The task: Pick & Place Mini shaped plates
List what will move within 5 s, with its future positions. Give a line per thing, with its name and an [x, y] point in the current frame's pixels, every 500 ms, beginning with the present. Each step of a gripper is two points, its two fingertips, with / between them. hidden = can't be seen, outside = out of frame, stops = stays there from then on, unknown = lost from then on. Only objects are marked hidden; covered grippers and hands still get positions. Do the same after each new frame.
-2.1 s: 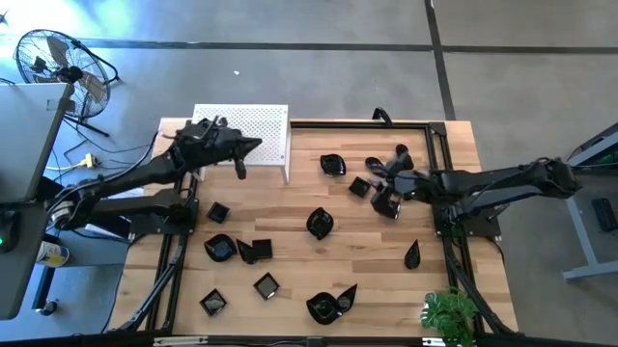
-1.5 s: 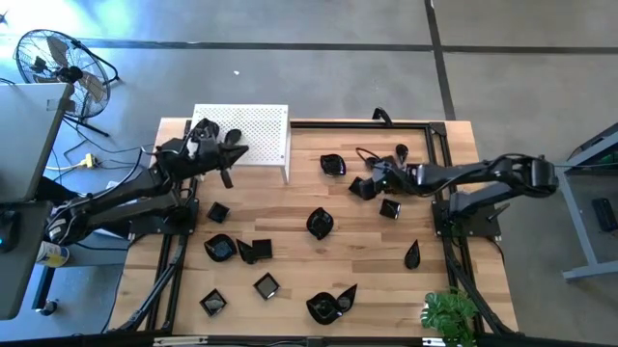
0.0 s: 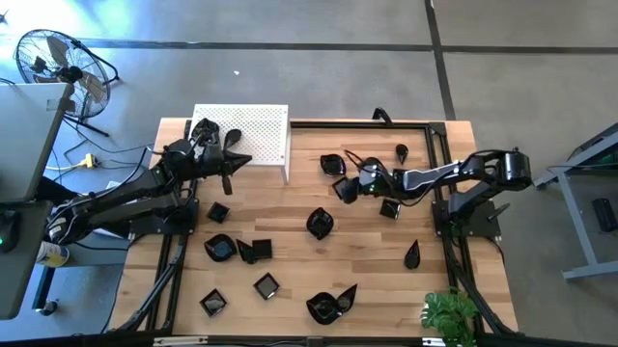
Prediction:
black square mini plate: [343, 188] [333, 151] [326, 119] [312, 125] [292, 147] [289, 147] [285, 145] [282, 143] [277, 140] [271, 137] [258, 130]
robot's left gripper: [252, 158]/[252, 158] [252, 158]/[252, 158] [252, 158]/[252, 158] [252, 158]/[252, 158] [252, 153]/[252, 153] [258, 150]/[259, 151] [272, 144]/[275, 149] [270, 140]/[273, 145] [271, 142]/[272, 142] [264, 137]/[264, 137] [246, 126]/[246, 126]
robot's right gripper: [345, 181]/[346, 181] [335, 151]/[335, 151] [331, 105]/[332, 105] [311, 124]/[311, 123] [296, 139]/[296, 138] [293, 138]/[293, 138] [289, 135]/[289, 134] [287, 136]/[287, 135] [286, 136]/[287, 136] [286, 141]/[289, 136] [285, 154]/[288, 147]

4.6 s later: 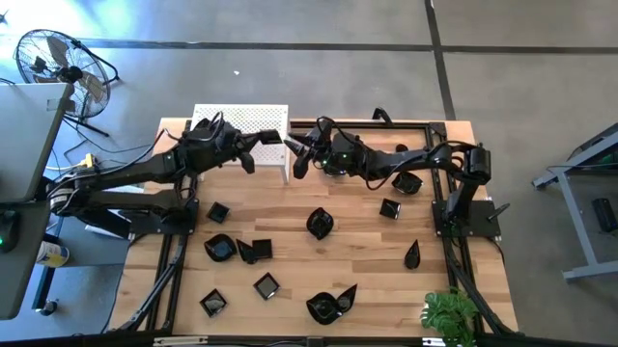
black square mini plate: [270, 137] [255, 127] [261, 130] [266, 133] [266, 133] [266, 132] [266, 132] [266, 132] [265, 132] [264, 132] [260, 133]
robot's left gripper: [261, 134]/[261, 134] [247, 124]/[247, 124] [257, 129]/[257, 129] [258, 131]/[258, 131] [256, 130]/[257, 130] [256, 128]/[258, 129] [264, 120]/[266, 123] [280, 128]/[280, 128] [282, 132]/[282, 132] [282, 137]/[282, 137] [269, 131]/[269, 131]
robot's right gripper: [286, 141]/[290, 136] [285, 155]/[288, 149] [284, 157]/[286, 152] [284, 157]/[286, 152] [284, 157]/[286, 152] [284, 157]/[286, 152] [284, 161]/[285, 157] [290, 178]/[290, 178] stops

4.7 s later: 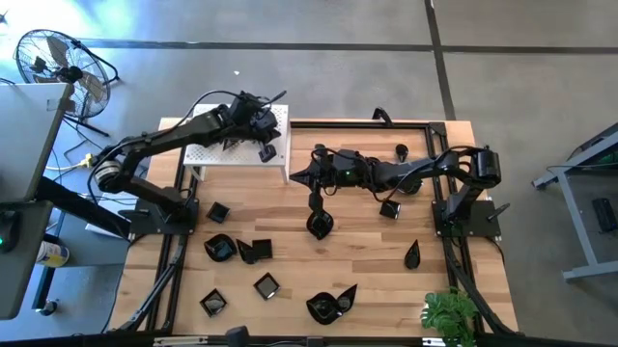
robot's left gripper: [280, 134]/[280, 134] [258, 135]/[258, 135] [267, 135]/[267, 135] [268, 137]/[268, 137] [285, 159]/[285, 159] [292, 187]/[292, 187] [290, 195]/[290, 196] stops
robot's right gripper: [291, 177]/[291, 177] [291, 177]/[291, 177] [291, 177]/[291, 177] [291, 177]/[291, 177] [309, 183]/[309, 183] [333, 185]/[333, 183] [336, 194]/[339, 187] [323, 208]/[327, 199] [323, 208]/[325, 204] [325, 209]/[326, 206] [332, 218]/[333, 213]

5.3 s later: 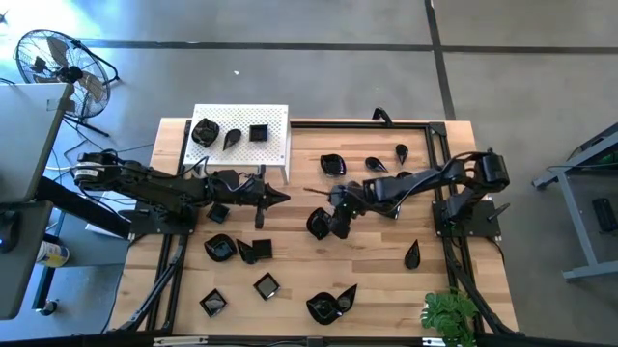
black leaf-shaped mini bowl: [320, 224] [320, 224] [318, 225] [317, 226] [316, 222] [314, 209] [312, 185] [309, 175] [305, 175] [302, 176] [292, 173]
robot's left gripper: [290, 199]/[290, 199] [290, 199]/[290, 199] [290, 199]/[290, 199] [290, 199]/[290, 199] [290, 199]/[290, 199] [291, 195]/[291, 195] [293, 182]/[296, 187] [290, 171]/[295, 177] [292, 174]/[294, 177] [292, 174]/[292, 175] [282, 167]/[282, 167]
robot's right gripper: [331, 219]/[335, 211] [331, 220]/[334, 217] [330, 219]/[330, 218] [327, 221]/[330, 218] [324, 221]/[325, 221] [322, 198]/[322, 198] [321, 176]/[321, 176] [321, 169]/[321, 169] [317, 168]/[317, 168] [316, 171]/[317, 170] [316, 178]/[324, 168]

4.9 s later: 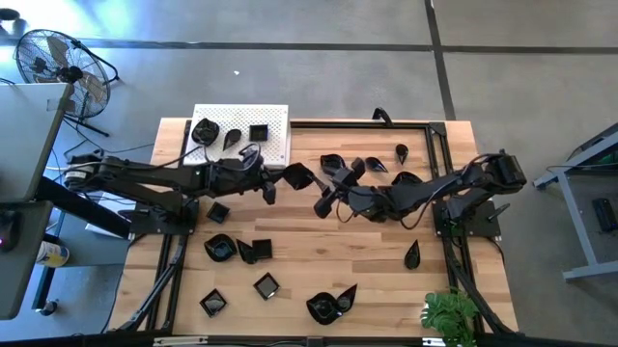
black leaf-shaped mini bowl: [298, 176] [266, 157] [232, 144] [204, 136] [203, 129] [202, 127] [203, 128] stops
robot's left gripper: [286, 171]/[286, 171] [254, 155]/[254, 155] [214, 140]/[214, 140] [189, 135]/[189, 135] [187, 129]/[187, 129] [188, 128]/[188, 128] [190, 132]/[190, 132] [193, 134]/[193, 134] [188, 137]/[193, 136] [180, 130]/[186, 129] [181, 124]/[181, 124]
robot's right gripper: [315, 176]/[323, 168] [326, 182]/[331, 174] [325, 182]/[325, 182] [324, 190]/[324, 189] [323, 193]/[323, 193] [324, 194]/[324, 194] [322, 195]/[322, 195] stops

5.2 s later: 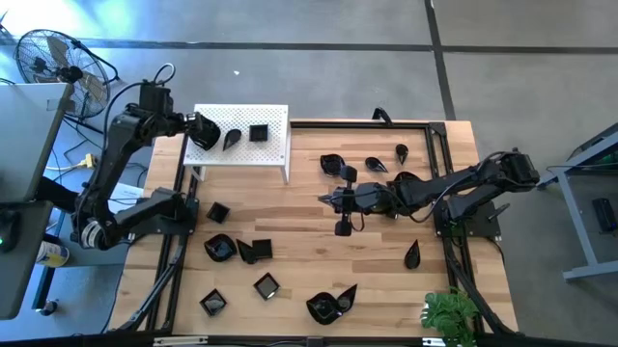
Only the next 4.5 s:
robot's left gripper: [183, 122]/[183, 122] [184, 126]/[184, 126] [190, 121]/[190, 121] [189, 119]/[189, 119] [191, 122]/[191, 122] [200, 121]/[200, 121] [230, 128]/[230, 128] [228, 141]/[228, 141] [226, 146]/[227, 146] [239, 139]/[239, 140]
robot's right gripper: [319, 199]/[319, 199] [319, 199]/[319, 199] [319, 199]/[319, 199] [319, 199]/[319, 199] [319, 199]/[319, 199] [320, 198]/[320, 198] [321, 193]/[321, 193] [321, 190]/[321, 190] [321, 190]/[322, 190] [330, 180]/[330, 180]

